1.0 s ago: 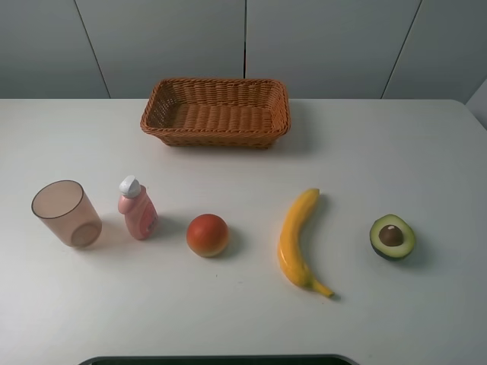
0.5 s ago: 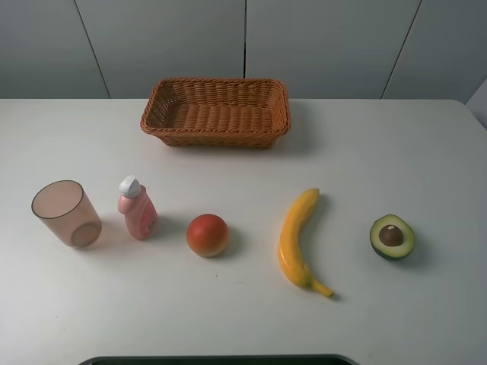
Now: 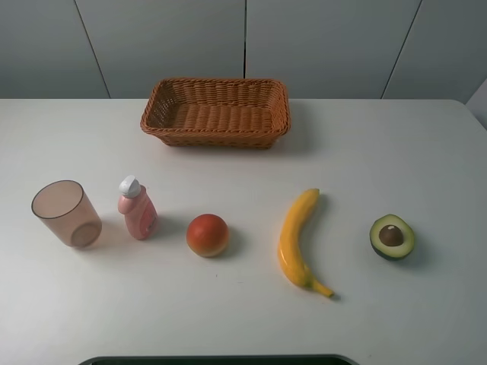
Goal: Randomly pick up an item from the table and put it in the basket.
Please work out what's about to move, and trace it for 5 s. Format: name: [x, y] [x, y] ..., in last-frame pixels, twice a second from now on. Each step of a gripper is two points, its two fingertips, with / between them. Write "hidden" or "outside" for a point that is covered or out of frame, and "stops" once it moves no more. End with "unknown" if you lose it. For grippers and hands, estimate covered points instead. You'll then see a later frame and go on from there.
halved avocado: [393, 237] [393, 237] [393, 237] [393, 237] [393, 237] [393, 237] [393, 237] [390, 194] [388, 151] [367, 109] [274, 70]
black robot gripper: outside outside outside outside [433, 137]/[485, 152] [390, 199]/[456, 216] [360, 233]/[420, 248] [360, 194]/[414, 205] [360, 155]/[408, 162] [342, 115]/[384, 119] [253, 74]/[289, 76]

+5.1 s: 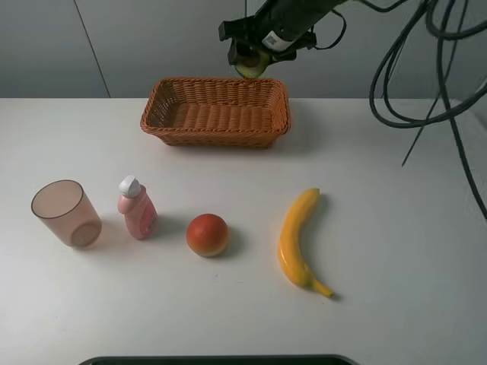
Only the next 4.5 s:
halved avocado: [252, 61] [246, 101] [248, 111] [248, 109] [252, 110] stops
black robot gripper: [231, 64]/[266, 66] [227, 100]/[262, 100] [224, 95]/[269, 91] outside outside outside outside outside outside outside

